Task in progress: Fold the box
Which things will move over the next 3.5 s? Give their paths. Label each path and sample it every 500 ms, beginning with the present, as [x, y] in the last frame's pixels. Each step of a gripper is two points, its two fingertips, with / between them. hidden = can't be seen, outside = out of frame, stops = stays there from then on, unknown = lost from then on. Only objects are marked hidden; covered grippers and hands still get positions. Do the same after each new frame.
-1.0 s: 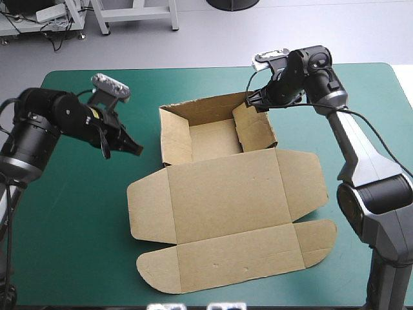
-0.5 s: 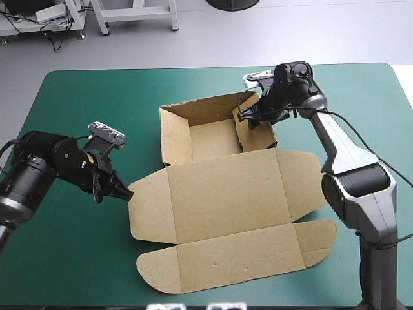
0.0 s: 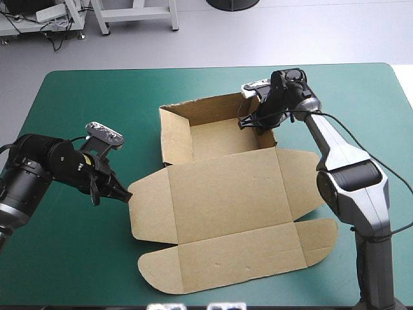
open brown cardboard box: [228, 191] [275, 179] [322, 168] [352, 161] stops
left gripper: [132, 194]/[127, 201] [132, 194]/[127, 201] [132, 194]/[127, 201] [132, 194]/[127, 201] [133, 193]/[128, 201] [130, 193]/[125, 200] [123, 196]/[117, 204] [115, 201]/[109, 210]
right gripper: [257, 132]/[264, 130] [311, 126]/[317, 125] [365, 120]/[370, 120] [399, 116]/[404, 117] outside [307, 102]/[310, 108] [313, 148]/[316, 155] [321, 211]/[325, 219]

